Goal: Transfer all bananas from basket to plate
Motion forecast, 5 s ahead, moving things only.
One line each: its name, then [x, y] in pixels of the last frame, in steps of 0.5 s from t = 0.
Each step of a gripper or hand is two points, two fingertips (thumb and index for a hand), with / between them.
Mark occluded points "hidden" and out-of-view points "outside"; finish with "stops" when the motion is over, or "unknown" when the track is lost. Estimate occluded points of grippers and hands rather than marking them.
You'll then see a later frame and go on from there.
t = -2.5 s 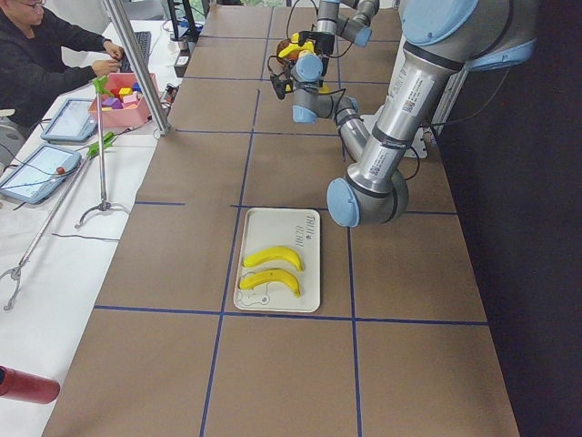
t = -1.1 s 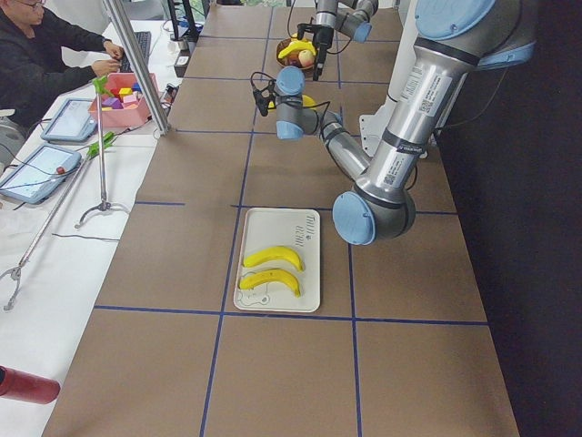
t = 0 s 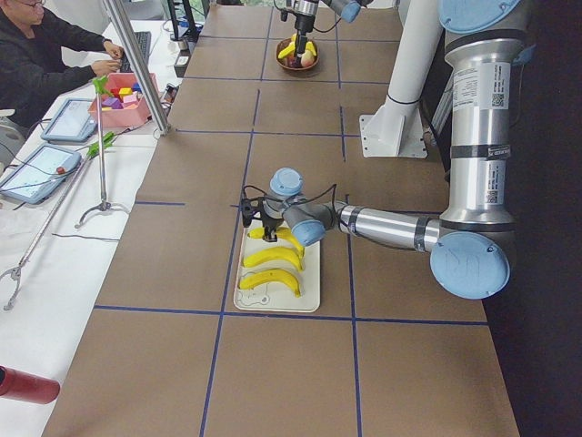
yellow banana: [296, 47] [296, 47] [296, 47] [296, 47] [296, 47] [296, 47] [296, 47] [296, 47] [296, 46] [293, 38] [290, 29]
robot's left gripper: [265, 238]/[264, 230] [263, 239]/[261, 226] [264, 232]/[261, 209] [264, 210]/[260, 188] [262, 199]/[257, 177] [262, 196]/[257, 175] stops
robot's right gripper: [296, 62]/[294, 57] [294, 58]/[293, 53] [297, 57]/[294, 50] [301, 43]/[297, 35] [303, 40]/[301, 34] [305, 39]/[305, 35] [301, 40]/[302, 36] [301, 46]/[301, 41] [302, 48]/[302, 43] [302, 49]/[302, 46] [299, 41]/[300, 39]

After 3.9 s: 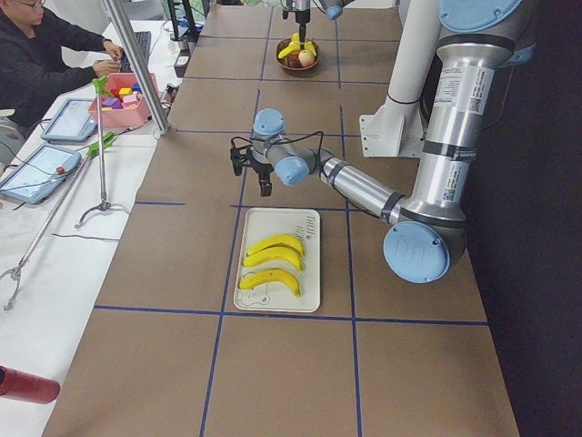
yellow banana: [296, 47] [293, 39] [290, 30] [286, 30] [280, 41] [274, 51] [279, 57] [286, 62] [292, 67] hidden hidden
robot's left gripper: [263, 195]/[258, 173] [263, 194]/[259, 173] [263, 194]/[258, 172] [263, 193]/[259, 171] [263, 170]/[256, 149] [268, 125]/[257, 103] [279, 98]/[265, 77] [281, 83]/[267, 63] [285, 78]/[272, 58] [288, 75]/[278, 59] [284, 72]/[280, 64]
robot's right gripper: [302, 48]/[302, 42] [302, 49]/[303, 46] [300, 43]/[300, 41] [291, 16]/[291, 15] [278, 26]/[279, 25] [283, 52]/[285, 51] [296, 65]/[297, 64] [300, 69]/[301, 67] [301, 70]/[302, 68] [303, 69]/[303, 68] [305, 63]/[306, 62]

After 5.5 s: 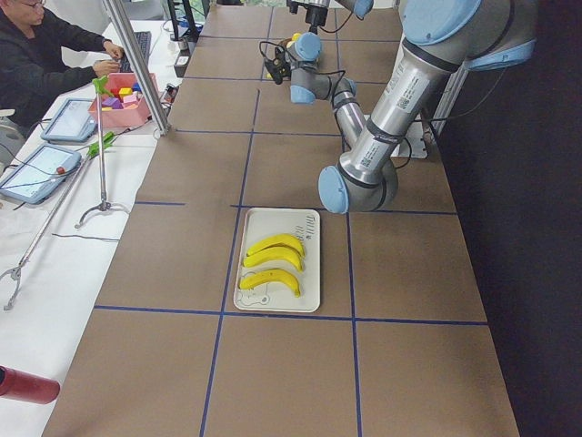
yellow banana: hidden hidden hidden [284, 208] [283, 223] hidden hidden hidden [283, 225] stops
robot's left gripper: [282, 72]/[278, 65] [279, 104]/[276, 96] [273, 163]/[271, 156] [275, 210]/[273, 203] [275, 218]/[271, 201] [265, 222]/[263, 200] [243, 254]/[249, 229] [253, 310]/[260, 276] [265, 320]/[269, 286] [265, 324]/[269, 289] [263, 329]/[267, 294]
robot's right gripper: [305, 56]/[306, 56] [295, 35]/[297, 35] [289, 22]/[289, 20] [290, 23]/[289, 19] [290, 23]/[288, 19] [286, 21]/[285, 16] [284, 2]/outside outside outside outside outside

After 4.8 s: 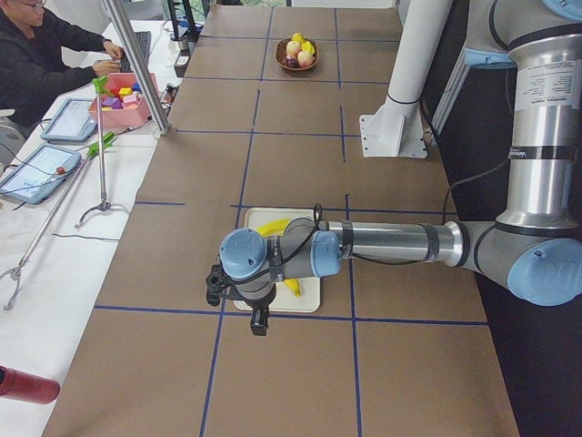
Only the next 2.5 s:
human hand on the right: [116, 58]/[122, 57] [116, 58]/[122, 57] [116, 58]/[122, 57] [111, 57]/[118, 56] [98, 54]/[110, 52] [92, 53]/[105, 50]

